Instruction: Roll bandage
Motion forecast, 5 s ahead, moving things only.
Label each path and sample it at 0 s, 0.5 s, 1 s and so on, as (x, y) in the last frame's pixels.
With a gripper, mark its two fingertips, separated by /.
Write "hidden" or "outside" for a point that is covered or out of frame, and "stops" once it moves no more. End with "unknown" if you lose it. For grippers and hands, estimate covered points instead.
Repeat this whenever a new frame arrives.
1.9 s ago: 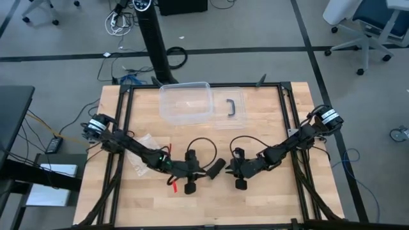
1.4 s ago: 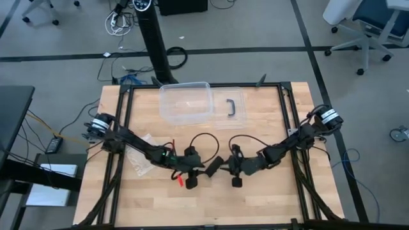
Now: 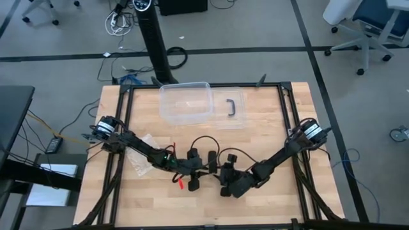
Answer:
black bandage roll: (213, 162) (210, 158) (210, 158) (209, 158) (208, 158) (209, 158) (209, 158) (209, 158) (208, 157) (206, 157) (203, 157)
robot's right gripper: (214, 174)/(215, 167) (215, 167)/(215, 165) (220, 163)/(220, 162) (220, 163)/(220, 163) (221, 163)/(221, 162) (220, 165)/(221, 161) (217, 165)/(218, 160) (217, 166)/(218, 161) (216, 165)/(217, 159) (215, 161)/(215, 160) (213, 163)/(213, 163)

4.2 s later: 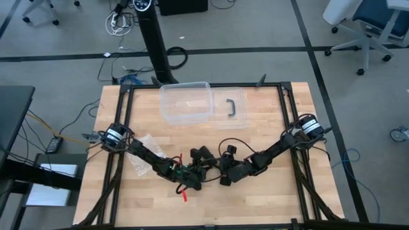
black bandage roll: (208, 157) (205, 157) (202, 157) (203, 155) (203, 153) (201, 152) (201, 151) (201, 151) (202, 159) (203, 172) (202, 170)
robot's left gripper: (210, 162)/(210, 166) (211, 163)/(211, 167) (209, 166)/(209, 168) (205, 161)/(205, 163) (206, 160)/(207, 162) (205, 161)/(206, 163) (206, 158)/(206, 159) (204, 162)/(204, 162) (202, 164)/(202, 164) (203, 165)/(203, 165) (205, 166)/(205, 166)
robot's right gripper: (215, 165)/(216, 160) (214, 162)/(214, 161) (212, 162)/(212, 162) (213, 160)/(213, 160) (212, 158)/(212, 158) (211, 158)/(211, 158) (211, 159)/(211, 159) (211, 157)/(211, 157) (212, 153)/(212, 153) (212, 155)/(212, 155) (224, 167)/(224, 163)

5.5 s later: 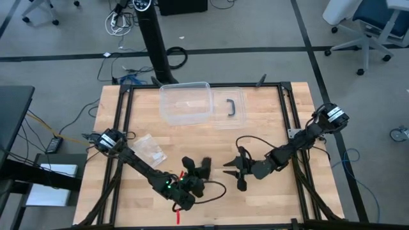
black bandage roll: (206, 169) (209, 168) (210, 165) (212, 162) (212, 161) (212, 160) (213, 159) (212, 161) (211, 165) (209, 168) (213, 165)
robot's left gripper: (208, 167)/(208, 167) (210, 164)/(210, 164) (210, 162)/(210, 162) (212, 160)/(212, 160) (213, 157)/(213, 157) (214, 156)/(214, 156) (214, 156)/(214, 156) (216, 156)/(216, 156) (218, 161)/(219, 161) (212, 163)/(212, 163) (213, 163)/(213, 163)
robot's right gripper: (223, 171)/(224, 166) (221, 170)/(222, 163) (221, 175)/(223, 167) (219, 173)/(223, 162) (218, 171)/(222, 160) (216, 170)/(221, 159) (215, 170)/(220, 159) (217, 164)/(220, 158) (220, 163)/(221, 163) (225, 177)/(226, 170) (224, 171)/(226, 163)

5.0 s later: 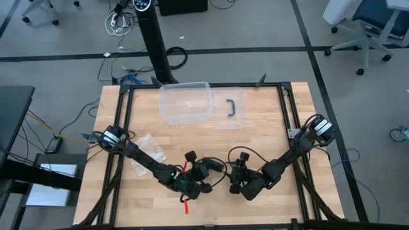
black bandage roll: (213, 165) (212, 165) (212, 165) (211, 165) (211, 165) (210, 165) (211, 169) (219, 176) (217, 177) (216, 173) (215, 174)
robot's left gripper: (213, 163)/(213, 163) (213, 163)/(213, 163) (213, 163)/(213, 163) (213, 163)/(213, 163) (213, 164)/(213, 164) (213, 164)/(213, 164) (216, 168)/(216, 168) (218, 173)/(218, 173) (216, 172)/(216, 172) (217, 170)/(217, 170) (213, 171)/(214, 175)
robot's right gripper: (224, 171)/(226, 163) (222, 173)/(223, 165) (221, 171)/(222, 163) (223, 171)/(223, 164) (222, 168)/(222, 161) (219, 168)/(219, 162) (217, 161)/(218, 161) (221, 153)/(221, 153) (225, 167)/(225, 164) (227, 179)/(228, 170) (227, 176)/(228, 167)

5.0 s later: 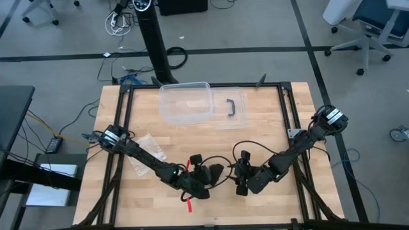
black bandage roll: (215, 174) (214, 175) (214, 175) (214, 174) (211, 175) (208, 176) (206, 176) (210, 177) (216, 178) (220, 178) (220, 178)
robot's left gripper: (213, 171)/(214, 175) (211, 168)/(212, 176) (208, 167)/(209, 176) (201, 168)/(202, 176) (196, 167)/(198, 175) (197, 168)/(199, 177) (197, 166)/(200, 174) (201, 168)/(202, 174) (210, 178)/(210, 181) (212, 167)/(211, 176) (212, 168)/(211, 176)
robot's right gripper: (227, 176)/(228, 167) (227, 176)/(228, 167) (230, 172)/(231, 164) (225, 168)/(224, 160) (225, 167)/(224, 160) (218, 171)/(217, 164) (213, 175)/(213, 174) (222, 175)/(222, 174) (226, 179)/(226, 178) (231, 183)/(231, 183) (231, 183)/(231, 183)

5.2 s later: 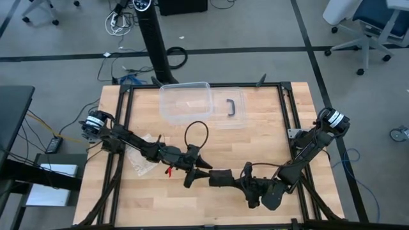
black bandage roll: (220, 178) (220, 179) (220, 180) (216, 183) (213, 185) (212, 182) (213, 180) (213, 182) (212, 183) (216, 181) (218, 180)
robot's left gripper: (212, 168)/(211, 175) (213, 172)/(212, 176) (213, 173)/(213, 173) (210, 185)/(210, 185) (210, 186)/(209, 190) (212, 181)/(210, 188) (211, 169)/(210, 175) (214, 161)/(212, 166) (216, 177)/(215, 179) (207, 160)/(206, 163) (174, 171)/(174, 174)
robot's right gripper: (231, 183)/(230, 183) (230, 184)/(230, 183) (229, 184)/(229, 184) (225, 184)/(225, 183) (221, 182)/(221, 182) (220, 182)/(220, 181) (223, 184)/(223, 184) (222, 184)/(222, 183) (222, 184)/(222, 184) (226, 183)/(226, 183) (227, 183)/(227, 182)

